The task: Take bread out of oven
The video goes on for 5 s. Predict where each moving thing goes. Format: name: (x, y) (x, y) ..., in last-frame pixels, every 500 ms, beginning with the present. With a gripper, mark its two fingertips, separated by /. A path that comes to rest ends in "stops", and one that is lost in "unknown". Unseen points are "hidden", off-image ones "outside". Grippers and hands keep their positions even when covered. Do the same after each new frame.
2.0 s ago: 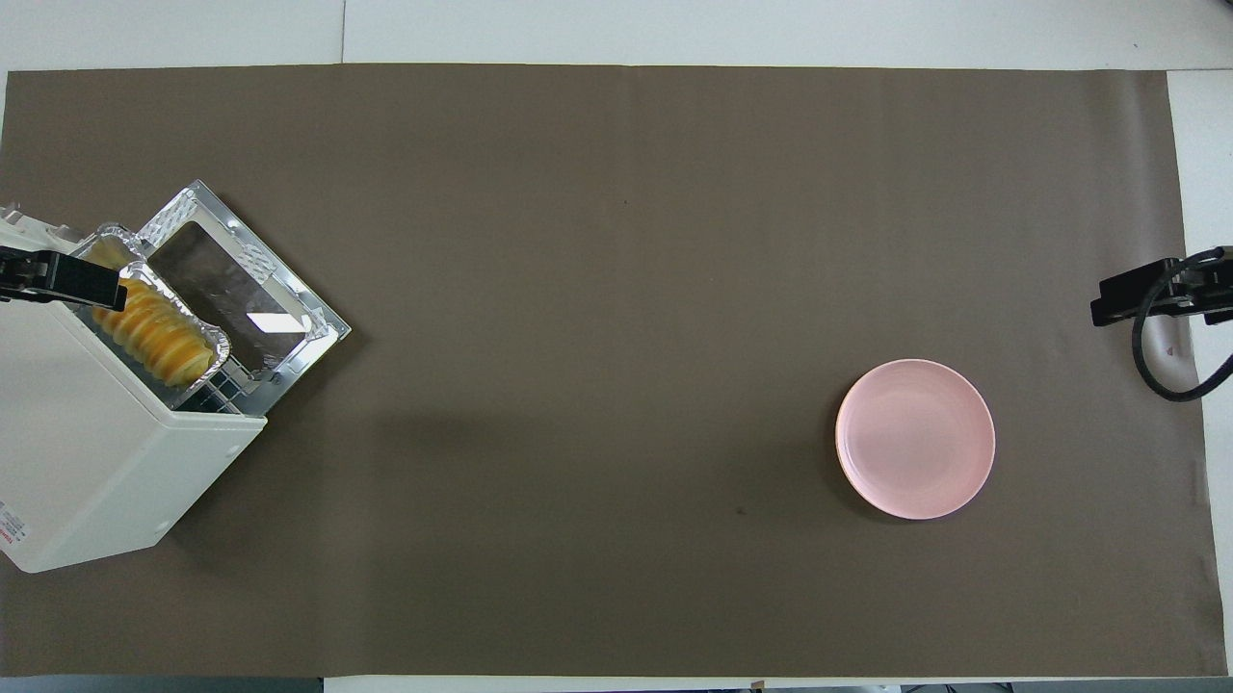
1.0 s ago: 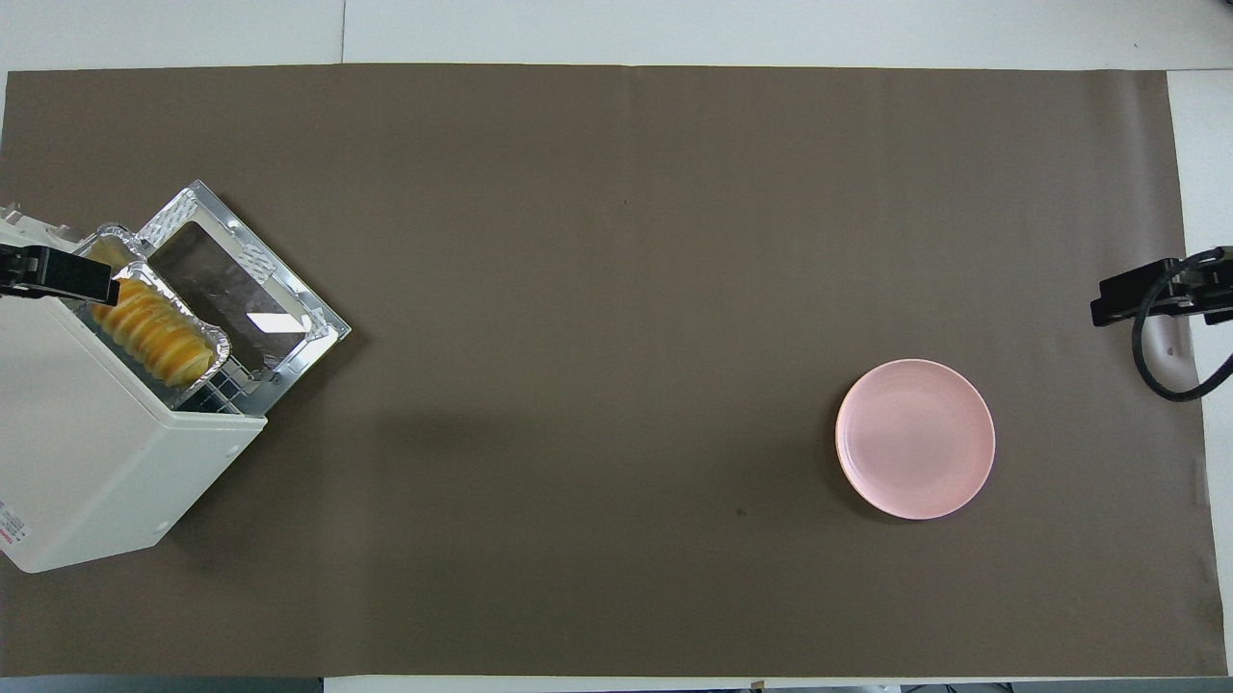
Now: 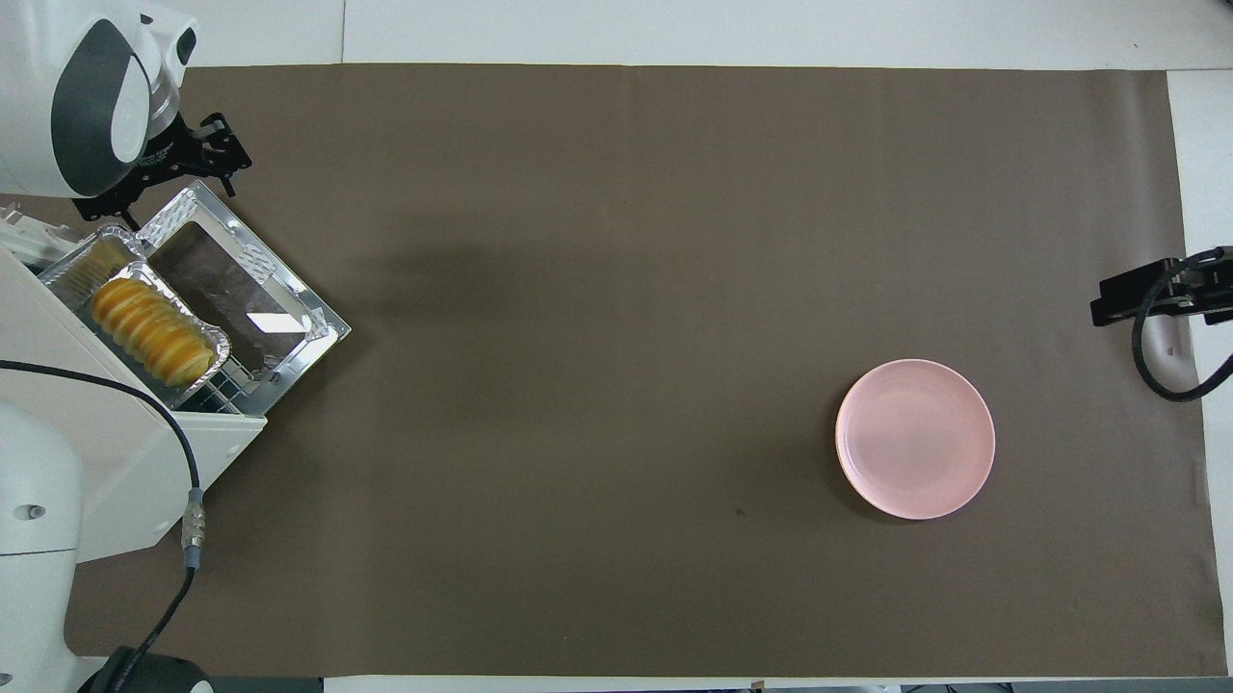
foil tray: (137, 318) (137, 318) (137, 318) (144, 318) (162, 319) (191, 302) (282, 283) (448, 287) (555, 292) (590, 302) (607, 317)
golden ridged bread: (152, 331) (152, 331) (152, 331) (159, 328) (175, 321) (203, 294) (293, 272) (457, 283) (564, 294) (593, 300) hidden
robot's left gripper: (220, 187)/(131, 218) (200, 215)/(129, 262) (218, 244)/(153, 291) (234, 263)/(172, 310) (232, 275)/(192, 306) (213, 272)/(212, 273) (341, 229)/(339, 230) (535, 275)/(534, 275) (623, 318)/(622, 318) (651, 323)/(647, 323) (676, 328)/(639, 323)

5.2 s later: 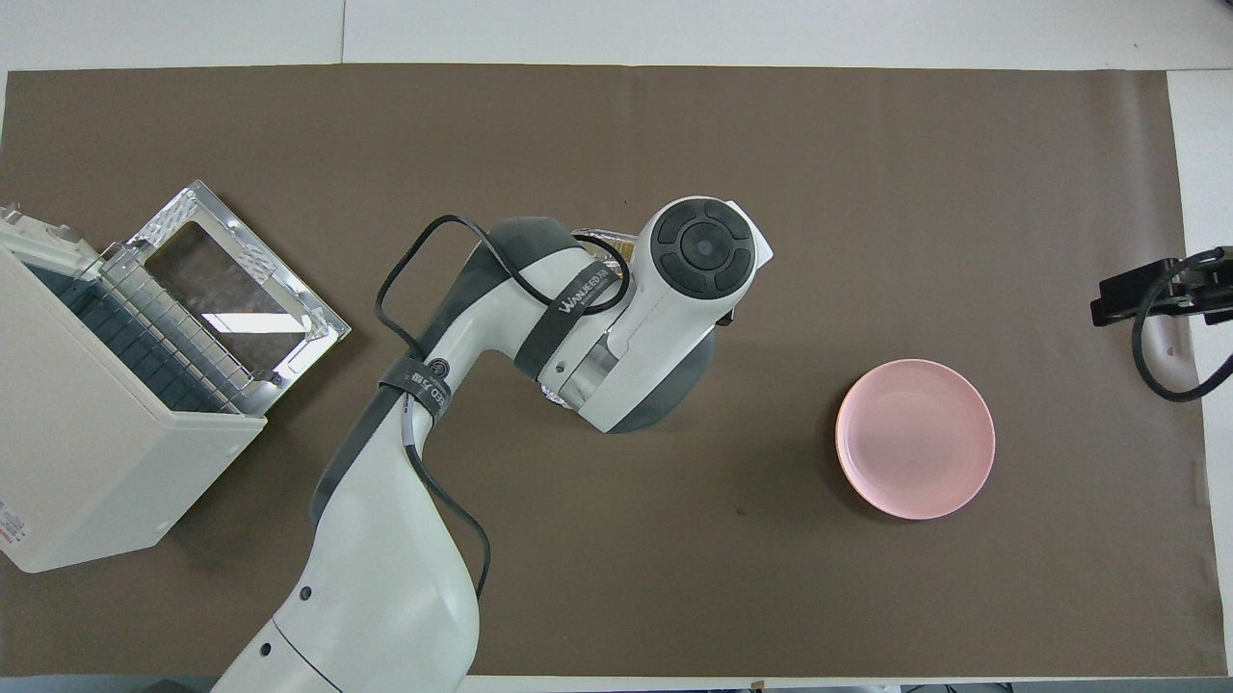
foil tray: (615, 323) (615, 323) (615, 323) (615, 323) (615, 323) (615, 323) (615, 323) (615, 323) (617, 324) (626, 326) (648, 319)
golden ridged bread: hidden (626, 331) (626, 331) (626, 331) (626, 331) (626, 331) (626, 331) (626, 331) (628, 332) (635, 335) (658, 327)
robot's left gripper: (689, 311)/(620, 302) (556, 222)/(469, 229) (259, 175)/(156, 198) (70, 285)/outside (107, 319)/outside (115, 318)/(1, 327) (125, 300)/(18, 308) (158, 313)/(59, 320) (158, 316)/(60, 323) (150, 314)/(49, 321) (149, 314)/(48, 321)
robot's right gripper: (1207, 310)/(1101, 312) (1207, 316)/(1101, 318) (1075, 326)/(980, 340) (922, 349)/(835, 356) (757, 329)/(682, 325) (718, 318)/(646, 309) (702, 335)/(636, 316) (709, 345)/(647, 324) (709, 350)/(654, 331) (690, 347)/(671, 340) (684, 340)/(683, 340)

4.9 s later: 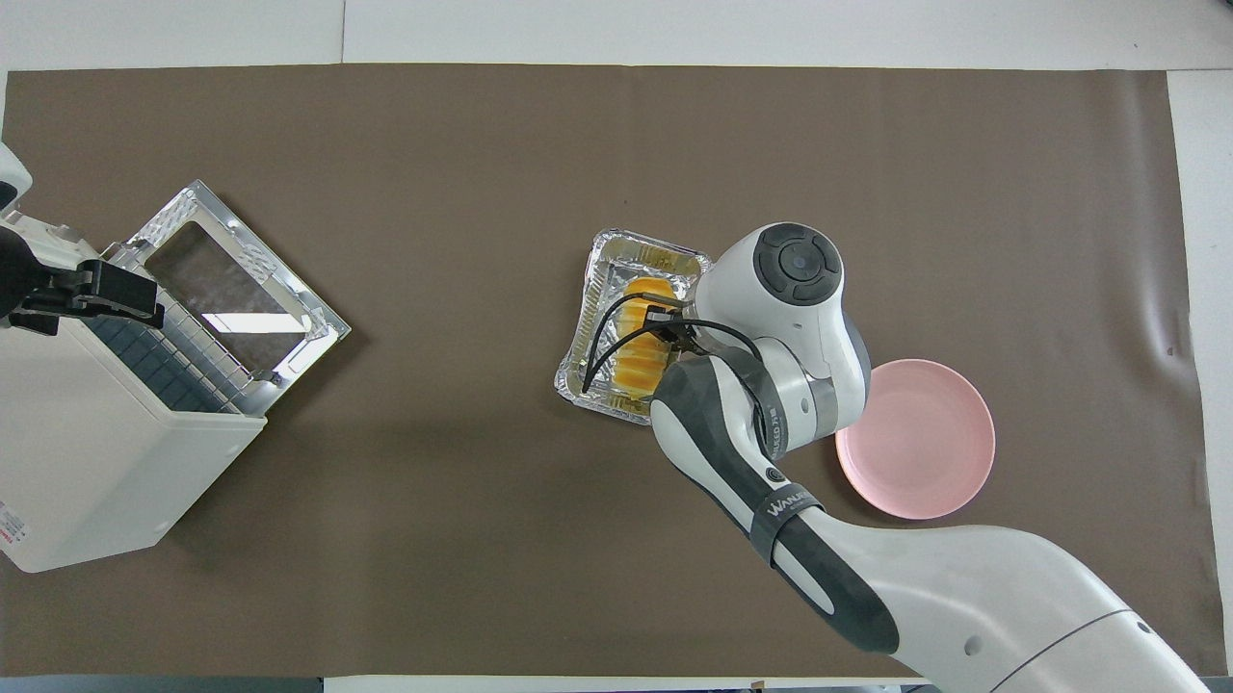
foil tray: (634, 329) (711, 276) (835, 248) (867, 262) (907, 264) (906, 266) (906, 266) (905, 266) (896, 268) stops
golden ridged bread: (644, 337) (720, 286) (835, 257) (867, 268) (906, 270) (906, 271) (906, 271) (905, 272) (898, 275) (912, 284) (961, 373)
robot's right gripper: (681, 344)/(679, 343) (763, 288)/(761, 287) (875, 254)/(874, 254) (907, 263)/(905, 263) (947, 265)/(946, 265) (959, 262)/(930, 264) (947, 247)/(882, 254) (932, 262)/(870, 272) (915, 268)/(882, 274) (915, 278)/(908, 280) (993, 374)/(987, 375)

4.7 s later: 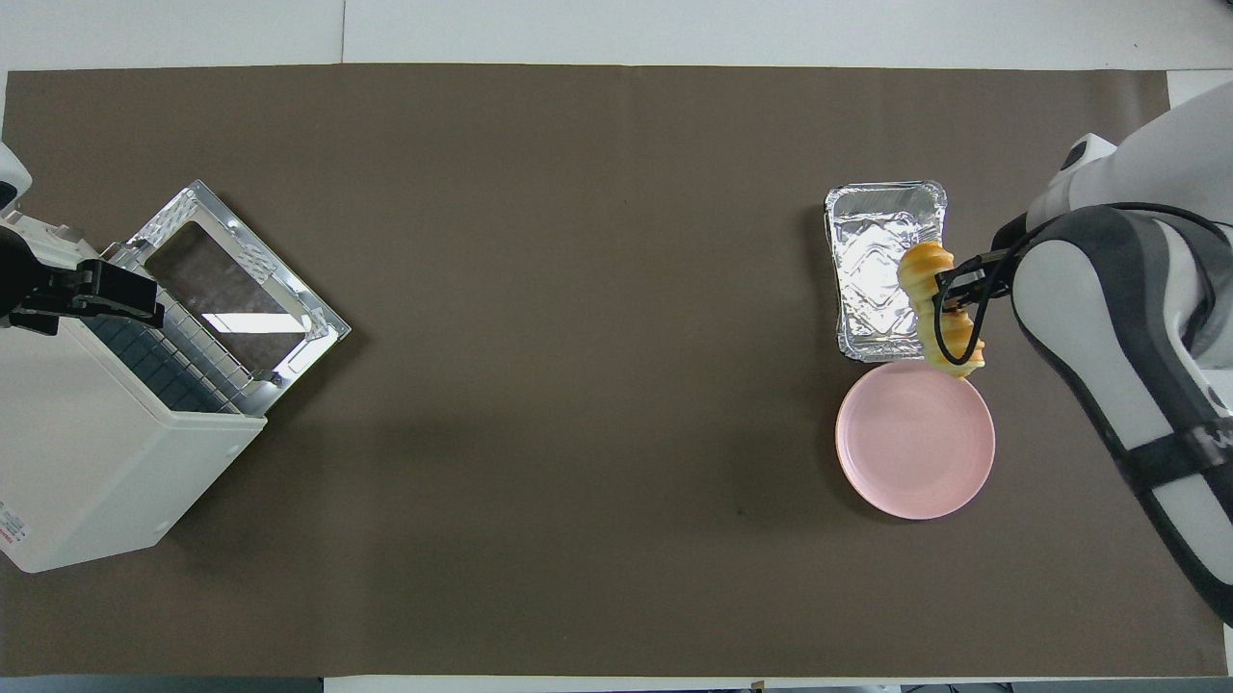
golden ridged bread: (942, 308) (974, 416) (954, 440) (934, 443) (922, 441) (911, 443) (892, 445) stops
robot's right gripper: (947, 305)/(941, 306) (984, 412)/(978, 413) (957, 438)/(951, 439) (940, 438)/(935, 439) (924, 433)/(918, 434) (918, 439)/(911, 441) (922, 438)/(877, 447) (955, 401)/(886, 414) (1084, 332)/(994, 352) (1129, 315)/(1031, 336) (1134, 289)/(1036, 307)

